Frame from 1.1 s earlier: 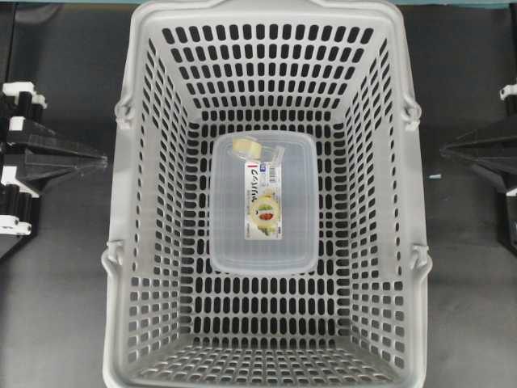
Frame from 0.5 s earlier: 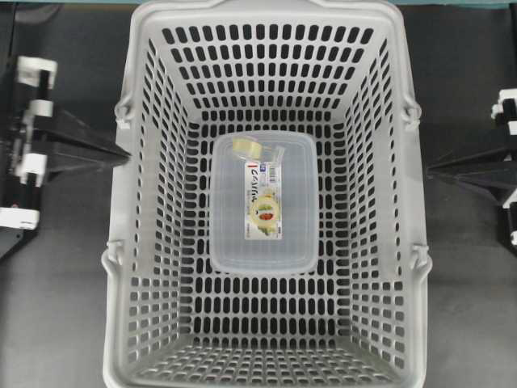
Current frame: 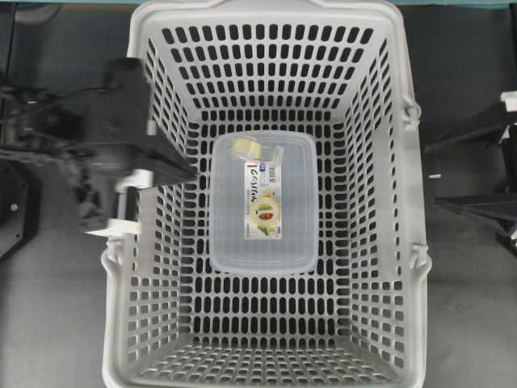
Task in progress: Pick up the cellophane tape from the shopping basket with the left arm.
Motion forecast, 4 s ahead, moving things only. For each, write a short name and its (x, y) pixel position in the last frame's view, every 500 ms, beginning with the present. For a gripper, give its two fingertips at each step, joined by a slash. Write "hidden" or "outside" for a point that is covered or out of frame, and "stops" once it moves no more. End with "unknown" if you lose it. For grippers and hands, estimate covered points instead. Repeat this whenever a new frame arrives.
small yellowish cellophane tape roll: (264, 212) (264, 212) (264, 212) (264, 212) (264, 207) (264, 196) (263, 187) stops
robot's left gripper: (199, 171)/(198, 180) (248, 162)/(242, 224) (266, 183)/(259, 239) (268, 185)/(263, 239) (270, 192)/(266, 226) (265, 167)/(260, 208) stops
robot's right gripper: (454, 215)/(445, 146) (457, 214)/(447, 146) (458, 213)/(448, 145) (461, 213)/(451, 145) (468, 211)/(457, 143) (471, 211)/(460, 142) stops

